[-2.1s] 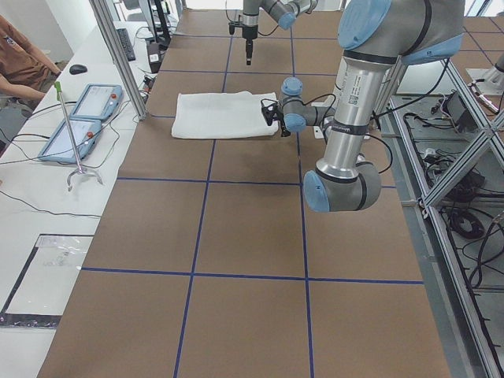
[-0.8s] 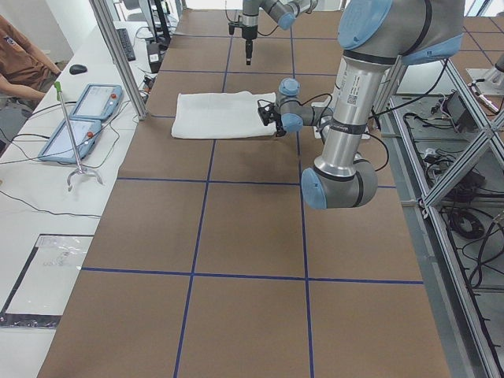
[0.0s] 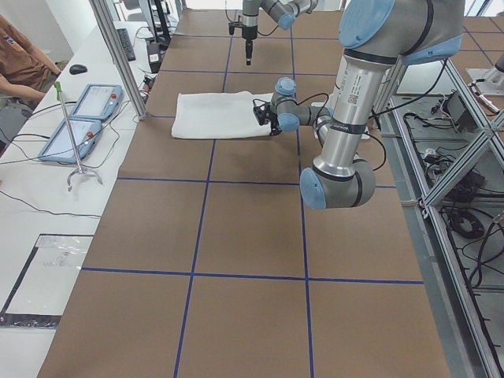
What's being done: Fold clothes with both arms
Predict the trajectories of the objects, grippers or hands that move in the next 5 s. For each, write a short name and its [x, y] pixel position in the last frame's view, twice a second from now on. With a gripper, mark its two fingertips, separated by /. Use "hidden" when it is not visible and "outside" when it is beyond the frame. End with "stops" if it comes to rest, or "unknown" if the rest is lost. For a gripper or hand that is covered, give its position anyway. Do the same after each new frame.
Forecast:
robot's left gripper: [271, 135]/[266, 125] [272, 134]/[267, 124] [272, 133]/[267, 123] [271, 131]/[269, 126] [271, 127]/[271, 126] stops
robot's right gripper: [249, 65]/[249, 58] [249, 65]/[249, 58] [249, 65]/[249, 58] [249, 65]/[249, 58] [249, 66]/[249, 58] [250, 70]/[254, 63] [257, 86]/[267, 80] [260, 95]/[272, 89] [266, 98]/[277, 90] [269, 101]/[279, 92] [271, 104]/[281, 96]

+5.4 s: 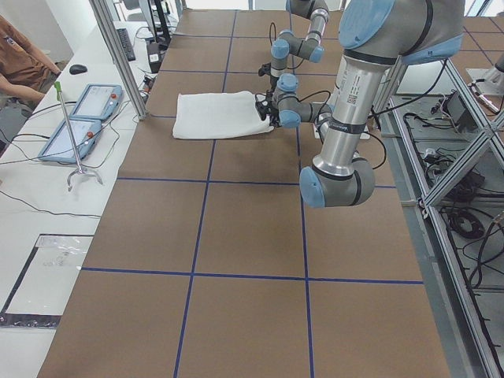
white cloth: [224, 115] [224, 115] [224, 115] [225, 115] [225, 114] [226, 114] [233, 114] [246, 114] [244, 116] [242, 117] [240, 118]
robot's left gripper: [271, 125]/[271, 124] [271, 124]/[271, 124] [271, 125]/[271, 124] [271, 125]/[271, 124] [271, 125]/[271, 125] [271, 125]/[271, 124] [274, 118]/[273, 118] [294, 112]/[294, 112] [302, 109]/[302, 108] [279, 96]/[279, 96] [253, 100]/[253, 100]
robot's right gripper: [272, 105]/[282, 97] [271, 105]/[281, 96] [272, 104]/[282, 96] [273, 105]/[280, 99] [276, 103]/[277, 103] [275, 103]/[276, 103] [277, 100]/[277, 99] [291, 91]/[291, 91] [289, 85]/[290, 85] [270, 82]/[270, 82] [254, 82]/[255, 82]

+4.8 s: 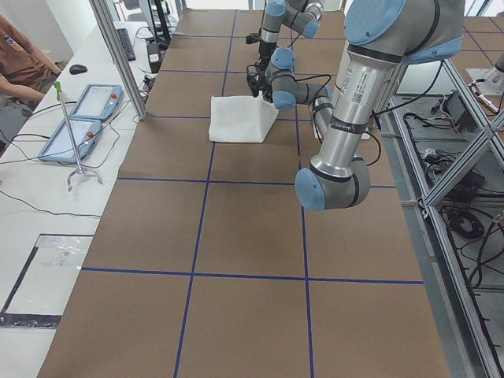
white cloth: [241, 118] [239, 119] [237, 119] [234, 119] stops
robot's left gripper: [261, 99]/[261, 98] [242, 107]/[241, 106] [234, 114]/[233, 114] [224, 113]/[224, 112] [220, 115]/[219, 114] [218, 119]/[211, 107] [210, 131]/[201, 115] [204, 145]/[197, 126] [204, 150]/[198, 132] stops
robot's right gripper: [259, 81]/[260, 81] [243, 87]/[244, 86] [229, 90]/[230, 90] [222, 94]/[223, 93] [221, 95]/[222, 94] [216, 94]/[225, 91] [219, 96]/[229, 90] [217, 98]/[223, 90] [211, 97]/[222, 91] [206, 100]/[218, 94] [209, 102]/[216, 98]

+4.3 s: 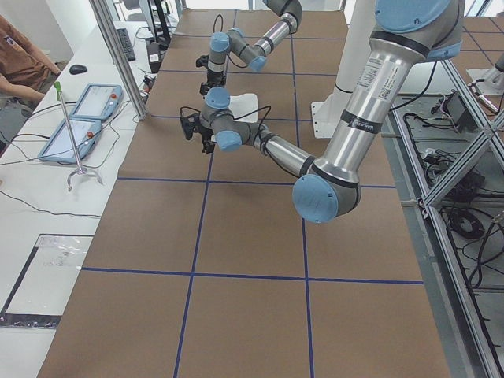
robot's left gripper: [204, 151]/[198, 133] [204, 151]/[198, 133] [204, 151]/[198, 133] [204, 151]/[197, 133] [204, 151]/[197, 132] [204, 150]/[197, 132] [203, 149]/[197, 131] [196, 150]/[191, 130] [175, 173]/[178, 152] [155, 221]/[169, 200] [159, 252]/[176, 230]
robot's right gripper: [207, 99]/[219, 93] [207, 102]/[218, 96] [209, 102]/[216, 99] [212, 100]/[212, 100] [212, 91]/[212, 91] [216, 87]/[216, 86] [208, 86]/[219, 79] [196, 66]/[207, 57] [195, 29]/[201, 19] [215, 5]/outside [228, 2]/outside

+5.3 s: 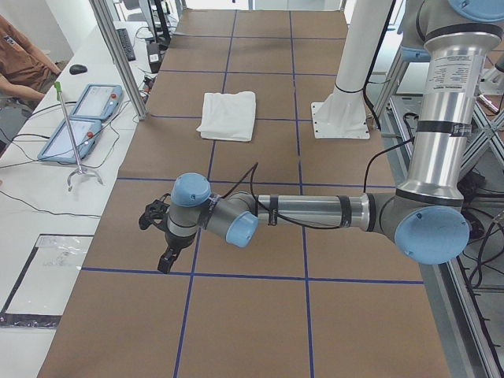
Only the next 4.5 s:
robot's left gripper: [165, 266]/[181, 243] [171, 274]/[186, 249] [178, 271]/[190, 246] [182, 281]/[195, 253] [182, 280]/[195, 253] [183, 280]/[195, 253] [190, 283]/[197, 254] stops
robot's right gripper: [234, 3]/outside [242, 7]/[243, 1] [250, 10]/[252, 5] [252, 11]/[254, 4] [253, 14]/[254, 8] [252, 12]/[254, 6] [251, 11]/[253, 6] [251, 11]/[252, 6] [249, 11]/[251, 6] [247, 8]/[248, 3]

